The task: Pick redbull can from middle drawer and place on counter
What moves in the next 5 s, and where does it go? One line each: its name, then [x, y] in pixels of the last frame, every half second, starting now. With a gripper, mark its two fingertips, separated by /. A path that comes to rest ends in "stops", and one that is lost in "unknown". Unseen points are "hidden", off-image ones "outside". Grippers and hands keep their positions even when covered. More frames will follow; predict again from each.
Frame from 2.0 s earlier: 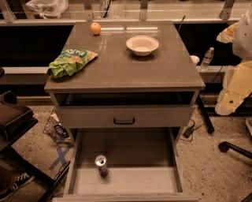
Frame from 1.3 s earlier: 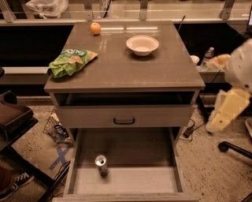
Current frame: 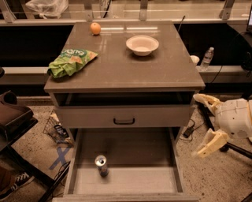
redbull can: [102, 166] [102, 166] [102, 166] [102, 166] [102, 166] [102, 166] [102, 166] [102, 166] [102, 166] [102, 165] [109, 157]
robot gripper: [195, 155]/[195, 97] [171, 165]/[178, 112] [150, 172]/[162, 124] [134, 175]/[148, 132] [128, 177]/[141, 135] [121, 178]/[133, 138] [111, 180]/[121, 141] [103, 181]/[109, 146] [99, 176]/[102, 152] [96, 169]/[98, 155] [102, 159]/[105, 146]

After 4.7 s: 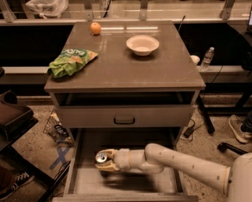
redbull can: [103, 164] [113, 154] [130, 143] [149, 131] [163, 119] [175, 107] [184, 95] [189, 75] [184, 51] [179, 40] [176, 55]
robot gripper: [96, 166]/[98, 153] [106, 155]/[109, 142] [123, 143]/[127, 130] [142, 130]/[146, 118] [156, 116]/[161, 106] [168, 103]/[173, 93] [176, 91]/[182, 81] [181, 69]/[187, 60] [175, 45]/[180, 37] [171, 35]/[175, 27] [168, 51]/[172, 43]

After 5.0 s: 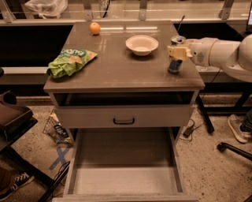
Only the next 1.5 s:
robot gripper: [168, 51]/[172, 43] [167, 54]/[172, 47] [167, 54]/[172, 47] [160, 60]/[173, 44]

